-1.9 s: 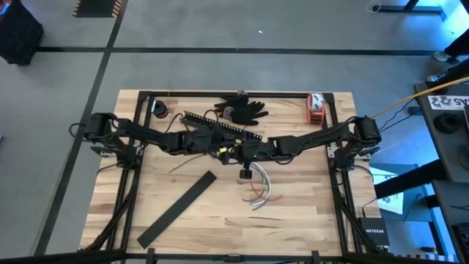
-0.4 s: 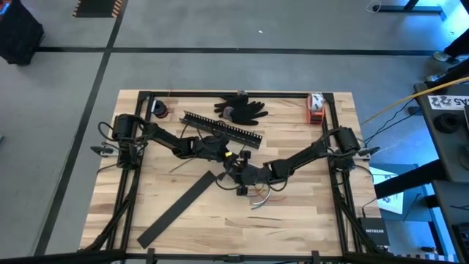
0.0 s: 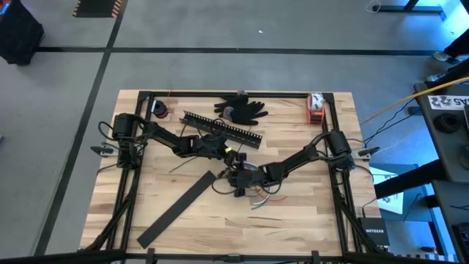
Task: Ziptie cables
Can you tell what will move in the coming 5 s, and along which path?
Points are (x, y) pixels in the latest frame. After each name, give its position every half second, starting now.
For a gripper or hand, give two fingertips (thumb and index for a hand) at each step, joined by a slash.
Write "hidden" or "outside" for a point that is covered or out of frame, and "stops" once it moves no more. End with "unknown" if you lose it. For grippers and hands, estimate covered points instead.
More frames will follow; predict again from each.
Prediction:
multicolored wire bundle: (254, 181) (254, 181) (255, 183) (252, 181) (249, 178) (246, 172) (243, 169) (242, 167) (243, 167) (245, 168) (247, 169)
black zip tie: (243, 144) (241, 144) (243, 145) (240, 149) (237, 151) (233, 149) (231, 148) (236, 144) (244, 139) stops
robot's left gripper: (238, 155)/(238, 155) (237, 155)/(237, 155) (239, 150)/(239, 150) (239, 148)/(239, 148) (235, 145)/(235, 145) (233, 139)/(233, 139) (235, 145)/(235, 145) (237, 145)/(237, 145) (241, 148)/(241, 148) (243, 147)/(243, 147) (245, 144)/(245, 144)
robot's right gripper: (226, 174)/(226, 168) (222, 177)/(222, 173) (224, 178)/(224, 178) (220, 178)/(220, 178) (219, 184)/(219, 183) (218, 184)/(218, 184) (227, 182)/(227, 177) (249, 162)/(251, 153) (243, 153)/(246, 146) (237, 155)/(238, 152) (238, 157)/(238, 156)

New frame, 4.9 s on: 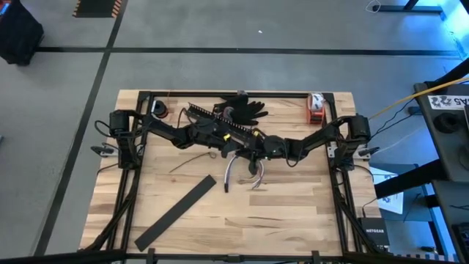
black zip tie: (195, 159) (195, 159) (195, 159) (195, 159) (195, 159) (195, 159) (195, 158) (193, 159) (193, 158) (196, 159) (196, 177)
black zip tie: (245, 141) (245, 143) (248, 142) (250, 142) (252, 142) (255, 142) (258, 145) stops
human hand: outside outside (394, 62)/(393, 68) (358, 68)/(359, 73) (261, 57)/(262, 63) (174, 59)/(177, 64) (93, 71)/(99, 75) outside outside outside outside
robot's left gripper: (244, 146)/(244, 146) (245, 142)/(245, 142) (237, 156)/(237, 157) (226, 142)/(225, 144) (208, 141)/(209, 146) (208, 149)/(209, 154) (210, 153)/(211, 158) (205, 153)/(206, 158) (205, 157)/(206, 158) (209, 154)/(209, 154) (210, 171)/(210, 171)
robot's right gripper: (236, 155)/(236, 154) (244, 159)/(244, 158) (243, 157)/(244, 150) (250, 137)/(252, 129) (249, 140)/(254, 133) (254, 145)/(258, 138) (261, 149)/(264, 141) (262, 149)/(264, 141) (258, 148)/(260, 140) (256, 154)/(258, 146) (256, 166)/(255, 157)

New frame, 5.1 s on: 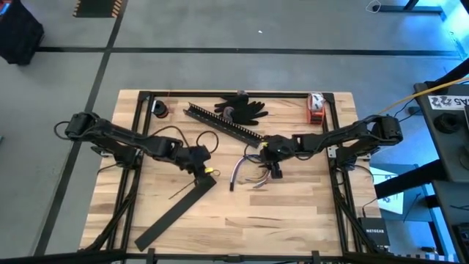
black zip tie: (196, 181) (198, 182) (197, 185) (200, 182) (206, 172) (212, 162) (213, 161) (213, 161) (213, 159) (214, 162) (217, 165)
black zip tie: (259, 148) (259, 148) (261, 147) (264, 147) (271, 151) (278, 155) (279, 155) (278, 155) (276, 156) (267, 143) (264, 133)
robot's left gripper: (209, 173)/(209, 173) (212, 175)/(212, 175) (211, 180)/(211, 180) (212, 176)/(212, 176) (221, 160)/(221, 160) (222, 153)/(222, 153) (223, 150)/(223, 150) (222, 152)/(222, 152) (223, 150)/(223, 150) (223, 152)/(223, 152) (226, 158)/(226, 158)
robot's right gripper: (259, 167)/(258, 159) (243, 181)/(240, 173) (235, 182)/(231, 176) (237, 175)/(237, 174) (236, 155)/(236, 155) (237, 152)/(237, 152) (236, 153)/(236, 153) (237, 150)/(237, 150) (230, 151)/(230, 151) (229, 150)/(229, 148) (229, 148)/(228, 141)

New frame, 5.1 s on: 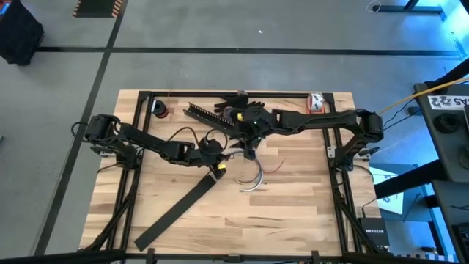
black zip tie: (264, 132) (266, 127) (266, 128) (248, 134) (244, 139) (250, 139) (256, 137) (265, 135) (263, 135) (259, 143) (257, 145)
robot's left gripper: (226, 158)/(226, 158) (228, 157)/(228, 157) (229, 157)/(229, 157) (225, 158)/(225, 158) (225, 162)/(225, 162) (223, 167)/(223, 167) (222, 156)/(222, 156) (228, 152)/(228, 152) (228, 152)/(228, 152) (226, 140)/(226, 140) (225, 142)/(225, 142)
robot's right gripper: (230, 148)/(230, 141) (231, 160)/(229, 153) (227, 159)/(226, 155) (227, 142)/(226, 141) (241, 141)/(239, 129) (246, 166)/(242, 154) (236, 166)/(237, 156) (229, 157)/(231, 151) (229, 154)/(230, 152) (233, 164)/(233, 164) (237, 174)/(237, 174)

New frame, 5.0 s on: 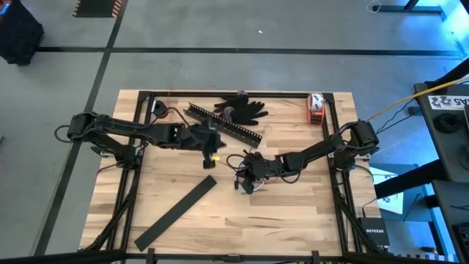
multicolored wire bundle: (251, 173) (251, 173) (251, 173) (251, 173) (251, 175) (250, 176) (249, 176) (249, 176) (250, 175) (244, 166) (236, 154)
black zip tie: (226, 165) (226, 165) (226, 165) (226, 165) (220, 166) (217, 166) (215, 166) (214, 168) (214, 167) (215, 146) (215, 120)
black zip tie: (257, 145) (259, 144) (258, 143) (257, 141) (254, 147) (252, 148) (252, 147) (253, 146) (253, 145) (248, 137) (241, 127)
robot's left gripper: (225, 144)/(225, 145) (232, 166)/(231, 172) (236, 167)/(234, 174) (235, 169)/(235, 169) (232, 161)/(232, 161) (229, 160)/(229, 163) (213, 153)/(213, 162) (217, 186)/(218, 192) (225, 181)/(229, 185) (228, 176)/(230, 179) (229, 157)/(229, 158)
robot's right gripper: (237, 174)/(237, 174) (237, 174)/(237, 174) (237, 175)/(237, 175) (237, 175)/(237, 175) (240, 183)/(240, 183) (236, 182)/(237, 178) (238, 163)/(239, 153) (262, 157)/(263, 147) (266, 167)/(265, 157) (267, 167)/(267, 157) (264, 155)/(265, 145)

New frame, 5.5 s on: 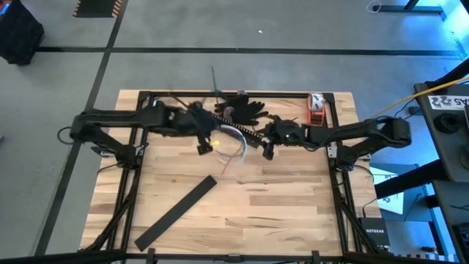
multicolored wire bundle: (229, 142) (216, 125) (213, 130) (214, 145) (216, 154) (216, 154) (216, 153) (216, 150) (216, 145) (215, 131) (214, 130)
black slotted cable duct: (223, 124) (223, 125) (220, 137) (214, 158) stops
black zip tie: (215, 94) (207, 76) (213, 82) (220, 101) (202, 122) (202, 122) (201, 120) (200, 109) (198, 98) (196, 84) (196, 79)
black zip tie: (234, 117) (225, 106) (226, 118) (233, 136) (229, 119) (229, 119) (228, 118) (222, 115) (218, 112) stops
robot's left gripper: (214, 127)/(214, 128) (199, 108)/(199, 108) (201, 110)/(201, 111) (204, 119)/(204, 120) (200, 122)/(201, 123) (192, 128)/(195, 134) (199, 141)/(201, 147) (199, 144)/(199, 146) (200, 119)/(200, 120) (199, 110)/(199, 111) (199, 111)/(199, 112)
robot's right gripper: (254, 142)/(257, 133) (250, 148)/(253, 140) (254, 157)/(254, 156) (256, 163)/(256, 160) (250, 152)/(251, 142) (249, 152)/(251, 143) (249, 151)/(252, 143) (248, 152)/(252, 143) (250, 133)/(254, 125) (233, 138)/(234, 130) (228, 137)/(229, 129)

